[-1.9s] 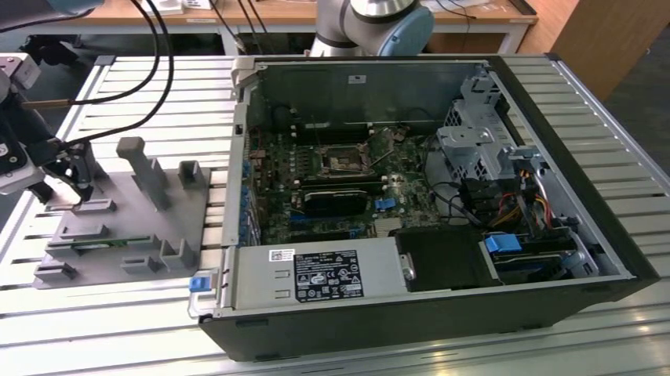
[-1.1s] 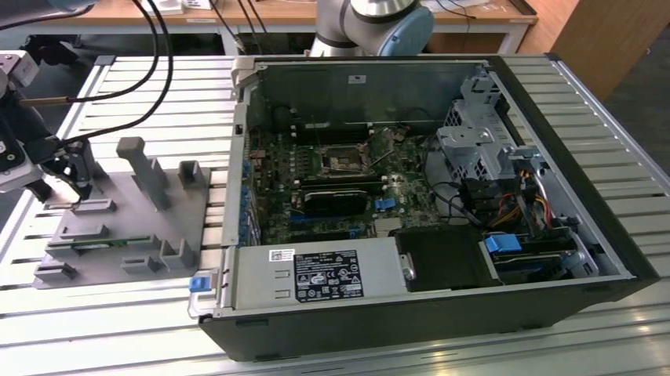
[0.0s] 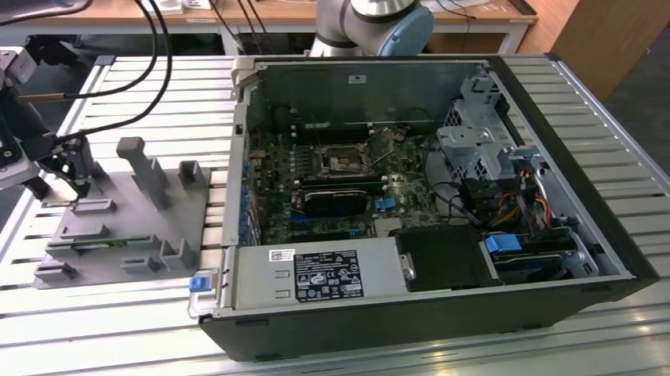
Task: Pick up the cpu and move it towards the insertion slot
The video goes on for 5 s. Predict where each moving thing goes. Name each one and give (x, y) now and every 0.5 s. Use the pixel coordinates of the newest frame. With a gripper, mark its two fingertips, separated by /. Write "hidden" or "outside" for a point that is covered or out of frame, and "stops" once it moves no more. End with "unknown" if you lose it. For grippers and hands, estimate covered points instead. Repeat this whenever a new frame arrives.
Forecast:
silver square CPU chip: (60, 193) (58, 192) (57, 191) (56, 189) (55, 188) (53, 186) (51, 184) (49, 183) (47, 181) stops
gripper: (81, 192)/(47, 194) (80, 191)/(46, 193) (80, 190)/(45, 191) (78, 188)/(44, 190) (77, 187)/(42, 189) (76, 186)/(41, 187) (74, 183)/(39, 185) (72, 181)/(36, 183) (70, 179)/(34, 181) stops

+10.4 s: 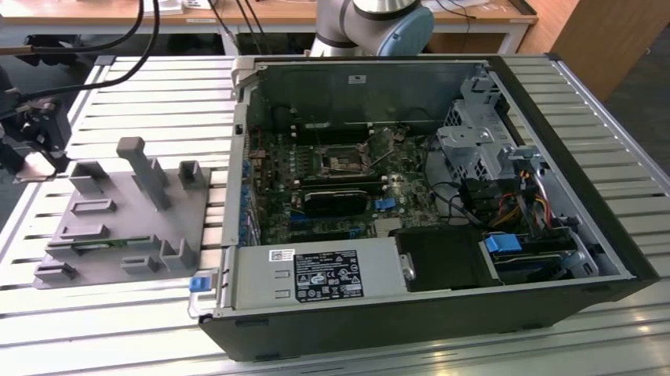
silver square CPU chip: (37, 168) (36, 167) (35, 166) (33, 165) (32, 163) (29, 161) (26, 158) (24, 156) (22, 154) (20, 152) (18, 150)
gripper: (60, 167)/(22, 168) (59, 166)/(21, 167) (59, 165)/(20, 167) (57, 164)/(19, 166) (56, 162)/(17, 164) (54, 160)/(15, 162) (52, 158)/(13, 159) (49, 155)/(10, 156) (48, 152)/(8, 154) (46, 150)/(5, 152) (44, 148)/(4, 150)

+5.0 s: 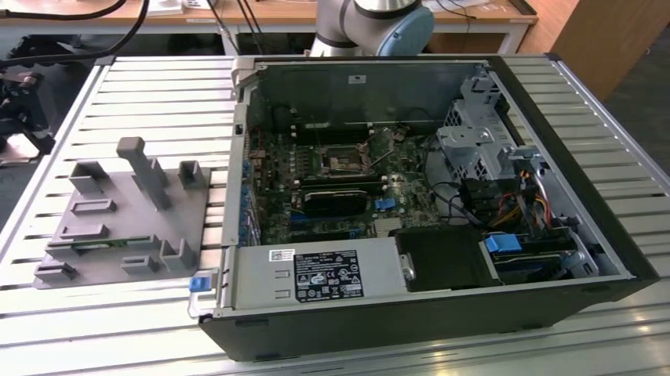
silver square CPU chip: (18, 150) (16, 148) (14, 145) (12, 142) (15, 141) (20, 140) (24, 138) (21, 133) (16, 128) (12, 123) (11, 119)
gripper: (44, 148)/(4, 150) (43, 146)/(2, 148) (40, 144)/outside (38, 141)/outside (39, 140)/outside (48, 140)/(7, 141) (52, 139)/(10, 140) (48, 133)/(6, 134) (44, 128)/(1, 129) (40, 123)/outside (36, 118)/outside

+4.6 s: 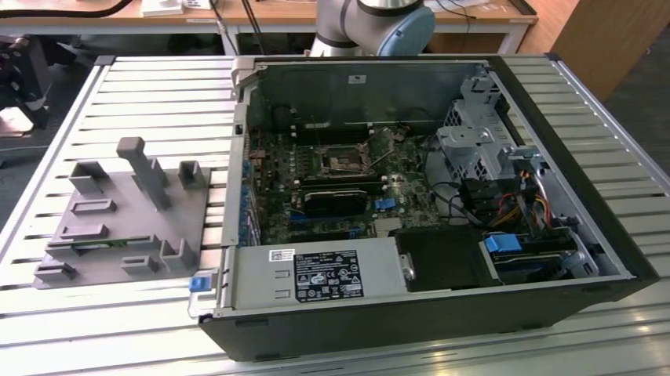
silver square CPU chip: (12, 122) (12, 119) (14, 117) (21, 117) (25, 116) (24, 113) (27, 111) (39, 110) (48, 110) (56, 110) (61, 110)
gripper: (39, 122)/outside (36, 118)/outside (42, 116)/outside (51, 116)/(7, 117) (54, 116)/(10, 117) (52, 112)/(7, 113) (54, 110)/(10, 111) (66, 110)/(21, 111) (75, 109)/(31, 110) (83, 109)/(39, 110) (88, 109)/(45, 110)

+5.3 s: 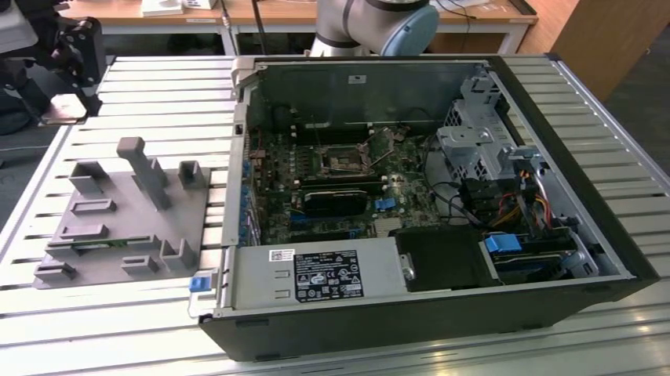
silver square CPU chip: (64, 110) (67, 109) (71, 109) (76, 109) (82, 109) (87, 109) (91, 109) (95, 109) (98, 109) (102, 109) (105, 109)
gripper: (91, 109)/(47, 110) (95, 109)/(51, 110) (98, 109)/(55, 110) (103, 108)/(60, 109) (108, 108)/(65, 109) (113, 108)/(70, 109) (117, 108)/(74, 109) (121, 108)/(78, 109) (124, 108)/(82, 109) (127, 108)/(85, 109) (130, 108)/(88, 109)

